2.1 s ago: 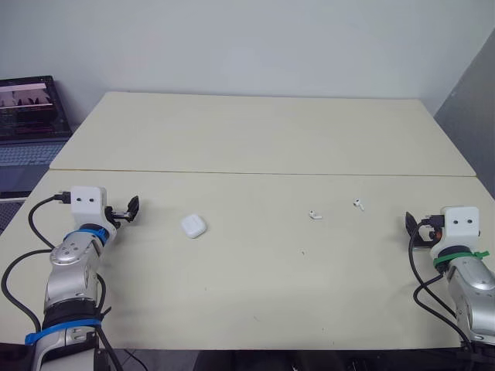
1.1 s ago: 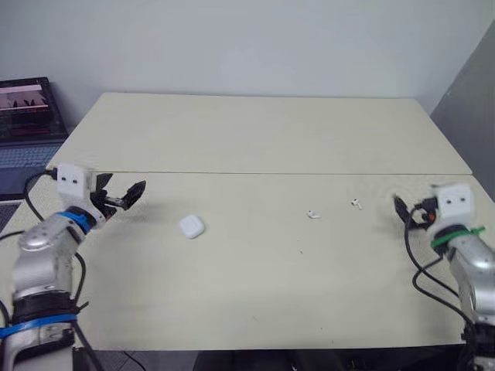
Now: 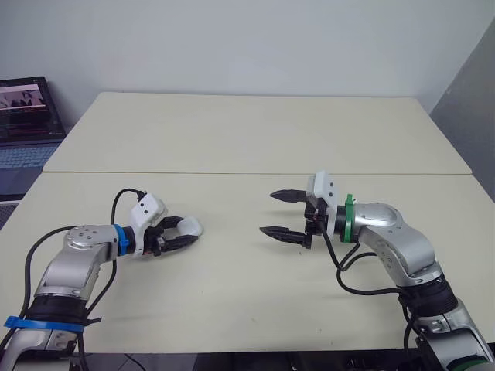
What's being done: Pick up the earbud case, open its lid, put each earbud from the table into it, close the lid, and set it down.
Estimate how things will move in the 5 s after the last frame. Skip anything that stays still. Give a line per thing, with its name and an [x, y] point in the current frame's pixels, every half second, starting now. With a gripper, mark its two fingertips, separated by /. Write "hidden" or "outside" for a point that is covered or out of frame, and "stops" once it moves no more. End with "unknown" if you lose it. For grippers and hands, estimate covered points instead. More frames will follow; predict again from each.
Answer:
white earbud case: [189, 227] [227, 202] [254, 182] [257, 180] [259, 179] [275, 182] [268, 190] [262, 193] [259, 189] [252, 174] [253, 175]
left gripper: [198, 237]/[184, 220] [231, 197]/[225, 208] [255, 167]/[253, 198] [259, 165]/[256, 196] [261, 164]/[262, 199] [253, 164]/[255, 203] [257, 175]/[257, 201] [261, 183]/[260, 200] [259, 184]/[260, 197] [248, 170]/[255, 182] [249, 173]/[258, 185]
right gripper: [259, 229]/[270, 195] [254, 211]/[268, 188] [248, 196]/[263, 183] [247, 190]/[262, 181] [249, 189]/[263, 181] [268, 192]/[280, 181] [265, 199]/[275, 185] [260, 201]/[270, 187] [260, 198]/[272, 182] [268, 188]/[285, 162] [266, 182]/[286, 159]

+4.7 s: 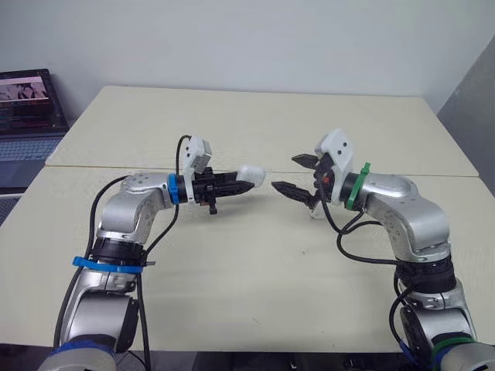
white earbud case: [251, 175] [254, 175] [257, 180] [258, 180] [252, 171] [246, 163] [241, 154] [241, 152] [241, 158] [244, 160] [246, 161]
white earbud: [315, 215] [315, 215] [315, 215] [315, 215] [315, 215] [315, 215] [315, 215] [317, 215] [385, 248] [427, 265] [452, 274]
left gripper: [247, 173]/[255, 185] [250, 173]/[259, 185] [252, 178]/[261, 189] [252, 178]/[261, 189] [247, 171]/[257, 181] [242, 164]/[253, 172] [237, 157]/[249, 164] [237, 155]/[250, 162] [238, 160]/[251, 166] [241, 163]/[253, 168] [243, 164]/[256, 169]
right gripper: [271, 183]/[292, 158] [263, 182]/[283, 160] [264, 165]/[285, 150] [262, 185]/[282, 165] [276, 198]/[294, 177] [291, 210]/[306, 188] [305, 223]/[318, 199] [310, 219]/[316, 210] [380, 253]/[381, 245] [423, 271]/[422, 258] [451, 281]/[449, 264]

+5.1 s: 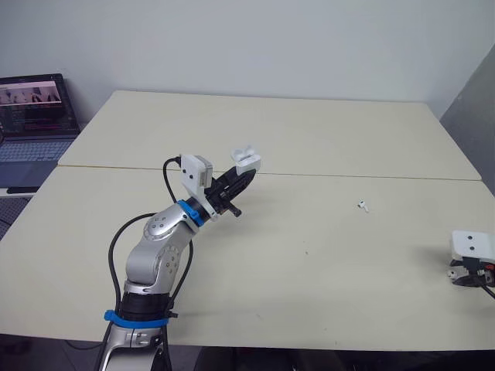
white earbud case: [246, 161] [245, 163] [244, 163] [254, 161] [263, 155] [267, 151] [268, 152] [266, 157] stops
white earbud: [452, 274] [451, 273] [450, 272] [350, 201] [277, 148] [268, 141] [265, 145] hidden [262, 158] stops
left gripper: [243, 164]/[256, 169] [242, 166]/[255, 172] [241, 166]/[254, 172] [250, 165]/[263, 171] [259, 159]/[273, 165] [264, 155]/[277, 160] [263, 157]/[276, 162] [262, 160]/[275, 167] stops
right gripper: [452, 282]/[450, 265] [450, 281]/[449, 265] [447, 279]/[446, 267] [344, 206]/[349, 197] [270, 150]/[278, 145] [261, 142]/[271, 139] [258, 146]/[268, 144] [252, 151]/[268, 148] [269, 138]/[285, 130] [264, 144]/[281, 132] [251, 156]/[269, 140]

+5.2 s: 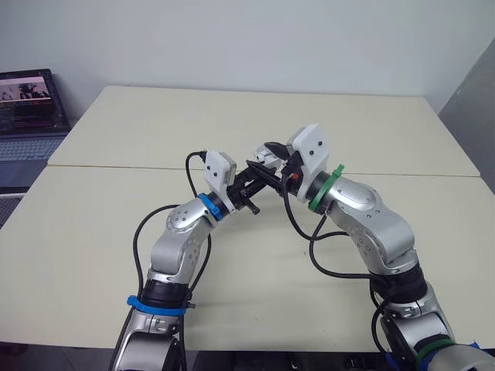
white earbud case: [268, 158] [268, 157] [269, 157] [271, 158] [278, 162] [285, 167] [290, 171] stops
white earbud: [262, 159] [263, 158] [263, 157] [264, 156] [272, 155] [279, 154] [285, 154] [283, 159] stops
left gripper: [263, 162]/[276, 169] [264, 161]/[277, 167] [264, 161]/[277, 167] [266, 161]/[279, 168] [273, 165]/[285, 173] [279, 168]/[292, 178] [285, 171]/[297, 182] stops
right gripper: [246, 161]/[264, 144] [248, 159]/[267, 142] [250, 158]/[266, 142] [254, 156]/[260, 148] [262, 156]/[267, 148] [269, 156]/[273, 148] [274, 157]/[277, 149] [272, 162]/[275, 153] [271, 166]/[274, 157] [273, 169]/[276, 158] [277, 166]/[280, 154]

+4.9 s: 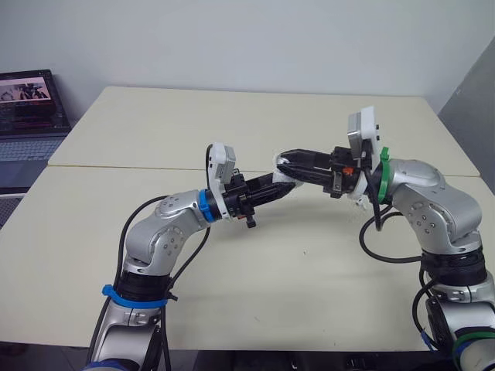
white earbud case: [288, 172] [288, 172] [281, 170] [259, 164] [256, 170] [255, 171] [253, 172] [251, 174] [248, 176] stops
white earbud: [283, 162] [284, 161] [277, 165] [254, 164] [253, 170] [251, 172] [249, 173] [247, 174] [244, 177] stops
white earbud: [360, 205] [360, 205] [361, 205] [366, 206] hidden hidden hidden [431, 255] [422, 247] stops
left gripper: [283, 172]/[296, 184] [283, 173]/[296, 185] [276, 171]/[290, 182] [253, 167]/[266, 175] [252, 173]/[266, 180] [250, 174]/[264, 181] [248, 176]/[262, 182] [246, 177]/[259, 184] [243, 179]/[257, 186] stops
right gripper: [277, 166]/[280, 155] [279, 165]/[282, 153] [291, 166]/[295, 154] [346, 159]/[352, 148] [357, 204]/[367, 194] [383, 225]/[389, 215] [408, 246]/[411, 235] [426, 260]/[426, 251] [417, 253]/[417, 244] [416, 252]/[416, 239] [417, 252]/[417, 234]

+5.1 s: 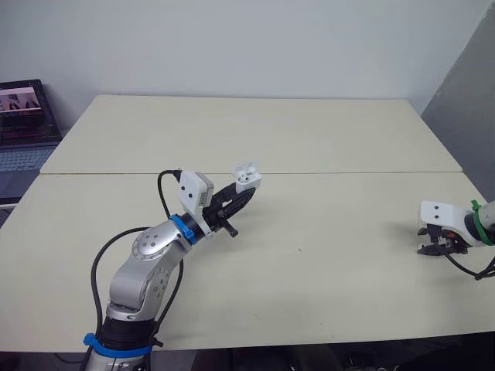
white earbud case: [247, 178] [248, 179] [249, 179] [266, 171] [273, 165] [273, 166] [274, 168] [278, 179] [283, 192] [279, 206] [269, 221]
white earbud: [243, 179] [244, 179] [245, 180] [262, 171] [268, 164] [268, 166] [268, 168] hidden hidden hidden hidden
white earbud: [423, 247] [412, 244] [401, 242] [292, 143] [282, 151] [281, 157] [280, 164] hidden hidden hidden hidden
left gripper: [242, 181]/[256, 188] [243, 182]/[257, 189] [244, 182]/[258, 189] [261, 175]/[275, 182] [268, 168]/[282, 175] [268, 169]/[282, 178] [268, 171]/[282, 180] [272, 180]/[285, 190] [277, 191]/[289, 202] [274, 205]/[285, 213] [265, 222]/[275, 225]
right gripper: [418, 252]/[418, 233] [407, 249]/[408, 235] [397, 247]/[398, 237] [285, 145]/[291, 138] [278, 151]/[285, 145] [293, 158]/[300, 148] [308, 165]/[316, 151] [301, 171]/[308, 159] [289, 176]/[294, 169] [296, 191]/[300, 179] [311, 247]/[317, 214]

